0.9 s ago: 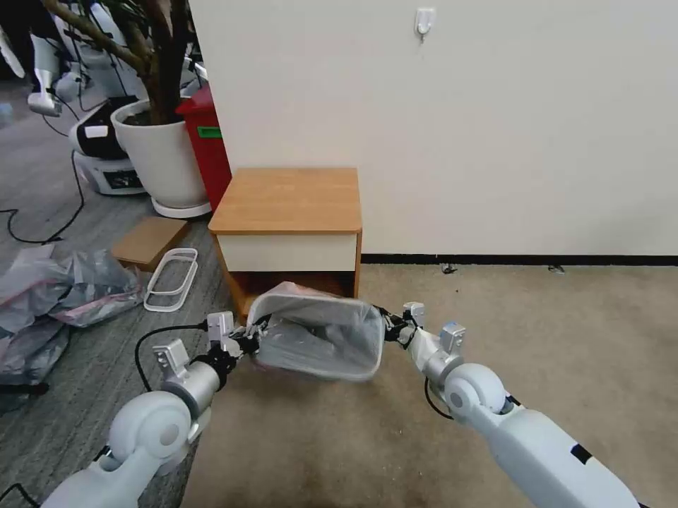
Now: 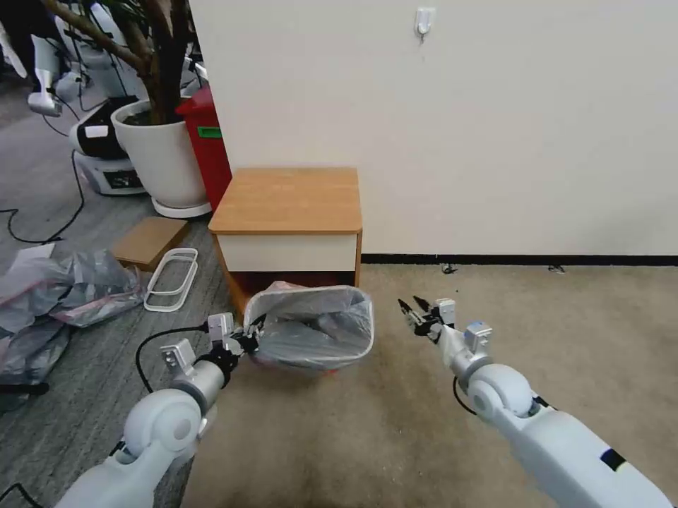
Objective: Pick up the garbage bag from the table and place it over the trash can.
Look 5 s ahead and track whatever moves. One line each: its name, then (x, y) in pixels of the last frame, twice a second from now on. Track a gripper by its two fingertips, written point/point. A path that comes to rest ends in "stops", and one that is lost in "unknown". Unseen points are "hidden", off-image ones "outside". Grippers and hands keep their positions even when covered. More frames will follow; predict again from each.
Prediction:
gray plastic garbage bag: (309, 327) (305, 328) (308, 332) (312, 335) (317, 340) (328, 345) (338, 348) (344, 349) stops
pale rectangular trash can: (310, 330) (306, 332) (310, 336) (313, 340) (318, 345) (329, 350) (339, 353) (345, 354) stops
robot's left gripper: (264, 317)/(265, 317) (256, 322)/(257, 321) (250, 315)/(250, 315) (256, 315)/(257, 315) (267, 326)/(268, 326) (278, 331)/(279, 331) (289, 332)/(290, 332) (296, 332)/(297, 332) stops
robot's right gripper: (415, 298)/(401, 301) (428, 264)/(394, 284) (371, 289)/(361, 306) (347, 325)/(347, 325) (331, 335)/(331, 335) (323, 343)/(323, 343) (327, 340)/(327, 340) (334, 347)/(334, 347) stops

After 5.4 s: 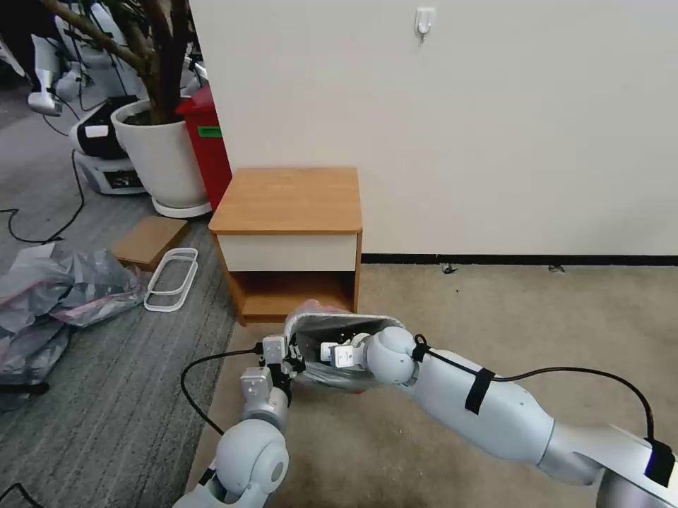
gray plastic garbage bag: (343, 347) (339, 347) (342, 353) (344, 360) (345, 368) (347, 373) (352, 369) stops
pale rectangular trash can: (344, 352) (340, 352) (343, 357) (345, 364) (345, 372) (347, 378) stops
robot's left gripper: (293, 333)/(294, 333) (291, 335)/(292, 335) (291, 343)/(292, 343) (297, 362)/(298, 362) (299, 370)/(299, 370) (296, 379)/(298, 378) (293, 367)/(316, 358) (227, 297)/(276, 299) (151, 320)/(209, 316) (173, 338)/(227, 334) (173, 337)/(228, 334)
robot's right gripper: (331, 349)/(331, 349) (336, 342)/(336, 343) (348, 334)/(348, 334) (437, 239)/(437, 239) (499, 266)/(496, 267) (497, 271)/(483, 275) (495, 277)/(481, 280) (549, 273)/(499, 278) (552, 313)/(488, 313) (530, 328)/(472, 335) (527, 328)/(469, 335)

